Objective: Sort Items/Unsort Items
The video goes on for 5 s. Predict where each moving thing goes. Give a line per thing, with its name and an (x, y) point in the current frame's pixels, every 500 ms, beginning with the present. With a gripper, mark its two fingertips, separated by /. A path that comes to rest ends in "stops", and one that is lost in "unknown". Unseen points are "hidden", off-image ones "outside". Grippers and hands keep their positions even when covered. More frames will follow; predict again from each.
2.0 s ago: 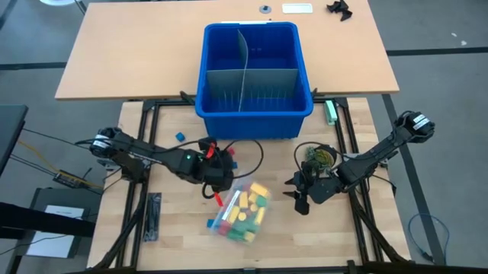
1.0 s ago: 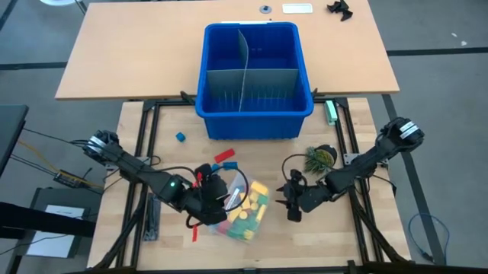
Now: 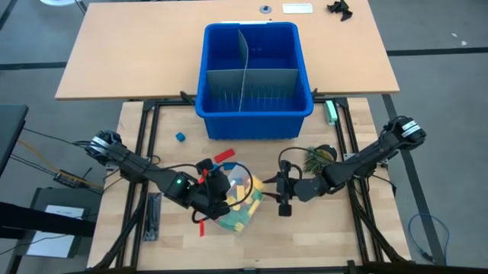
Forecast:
clear plastic container: (236, 202) (238, 202) (237, 201) (234, 200) (239, 201) (243, 195) (248, 191) (258, 199) stops
pile of colorful blocks: (238, 204) (241, 204) (239, 204) (236, 203) (240, 205) (244, 199) (249, 196) (258, 202) stops
yellow rectangular block: (257, 183) (260, 185) (260, 188) (259, 194) (264, 199) (269, 194) (272, 190) (283, 202) stops
small yellow cube: hidden hidden hidden (251, 196) (255, 200) (259, 194) (263, 191) (274, 200) stops
robot's left gripper: (226, 177)/(230, 187) (221, 181)/(226, 190) (220, 177)/(225, 184) (226, 181)/(226, 182) (231, 180)/(232, 181) (238, 174)/(239, 175) (241, 171)/(241, 172) (251, 178)/(252, 180) (252, 176)/(253, 179) (233, 168)/(235, 177) (208, 174)/(210, 183)
robot's right gripper: (262, 193)/(263, 183) (266, 196)/(266, 186) (268, 195)/(268, 186) (274, 196)/(274, 187) (290, 193)/(289, 184) (290, 209)/(290, 200) (278, 208)/(276, 202) (273, 193)/(273, 190) (284, 182)/(284, 175) (290, 174)/(290, 160) (291, 171)/(290, 160)

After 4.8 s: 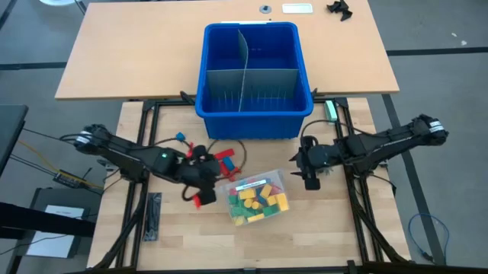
clear plastic container: (256, 198) (256, 198) (259, 198) (262, 199) (264, 200) (264, 196) (266, 196) (268, 197) (269, 194) (271, 193) (265, 182)
pile of colorful blocks: (257, 202) (257, 202) (259, 202) (262, 203) (264, 203) (261, 193) (253, 176) (247, 167) stops
yellow rectangular block: (282, 202) (282, 202) (285, 202) (288, 205) (291, 205) (291, 190) (290, 168) (289, 155) stops
small yellow cube: (272, 200) (272, 200) (275, 201) (278, 203) (281, 204) (281, 194) (281, 177) (282, 167) stops
robot's left gripper: (216, 170)/(218, 179) (209, 176)/(209, 185) (221, 185)/(220, 194) (231, 191)/(230, 195) (231, 189)/(231, 192) (231, 189)/(231, 191) (231, 189)/(232, 190) (233, 195)/(233, 196) (237, 193)/(237, 195) (233, 183)/(234, 185) (223, 160)/(223, 162)
robot's right gripper: (291, 173)/(290, 161) (290, 165)/(289, 154) (290, 164)/(289, 153) (289, 176)/(286, 165) (288, 179)/(285, 171) (287, 175)/(287, 174) (288, 174)/(288, 174) (290, 178)/(290, 178) (294, 176)/(294, 176) (295, 169)/(295, 169) (305, 167)/(304, 162)

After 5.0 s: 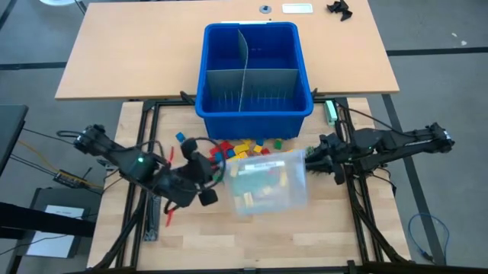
clear plastic container: (265, 182) (244, 111) (192, 68) (175, 67) (168, 72) (170, 79) (164, 62) (164, 68) (169, 72) (161, 64) (153, 56)
robot's left gripper: (223, 160)/(223, 162) (193, 95)/(195, 97) (152, 55)/(152, 55) (130, 48)/(131, 48) (139, 49)/(140, 49) (156, 58)/(156, 59) (147, 35)/(147, 35) (156, 44)/(156, 45) (164, 51)/(166, 54) (172, 64)/(177, 70) (195, 84)/(201, 91)
robot's right gripper: (305, 167)/(304, 162) (303, 170)/(301, 163) (295, 173)/(294, 166) (284, 171)/(284, 164) (274, 172)/(274, 164) (269, 174)/(269, 167) stops

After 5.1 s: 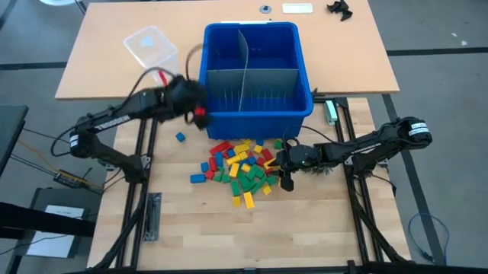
robot's left gripper: (201, 94)/(206, 102) (223, 144)/(226, 152) (224, 146)/(228, 153) (221, 133)/(226, 139) (217, 120)/(223, 126) (224, 130)/(230, 136) (224, 130)/(229, 136) (228, 132)/(233, 137) (232, 139)/(236, 145) (233, 143)/(237, 149) (236, 141)/(240, 148)
robot's right gripper: (267, 173)/(268, 166) (269, 178)/(268, 166) (279, 165)/(280, 155) (279, 142)/(284, 135) (280, 130)/(285, 124) (281, 143)/(286, 136) (286, 135)/(294, 130) (289, 135)/(296, 130) (284, 153)/(287, 146) (289, 162)/(288, 149) (286, 161)/(286, 149)

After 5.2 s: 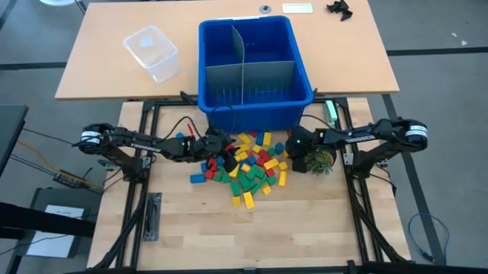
yellow rectangular block: (290, 153) (289, 133) (278, 61) (276, 44) (265, 57) stops
robot's right gripper: (288, 157)/(289, 151) (284, 143)/(285, 137) (275, 64)/(279, 59) (275, 42)/(281, 38) (274, 49)/(282, 42) (279, 97)/(281, 87) (289, 138)/(290, 128) (285, 164)/(285, 154) (285, 172)/(283, 160) (285, 168)/(283, 157) (285, 167)/(283, 156)

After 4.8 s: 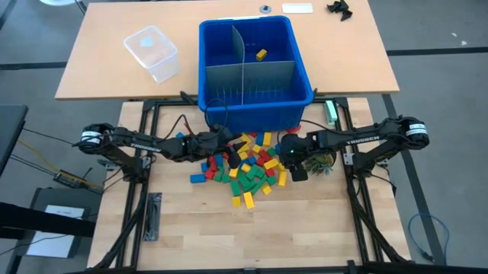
small yellow cube: (283, 166) (283, 166) hidden hidden (272, 91) (280, 67) hidden (249, 59) stops
robot's right gripper: (285, 168)/(283, 157) (285, 165)/(282, 155) (286, 172)/(282, 162) (282, 169)/(280, 163) (268, 130)/(268, 123) (278, 61)/(282, 56) (279, 47)/(287, 41) (277, 87)/(281, 75) (286, 159)/(282, 146) (291, 179)/(282, 170) (288, 182)/(280, 176)

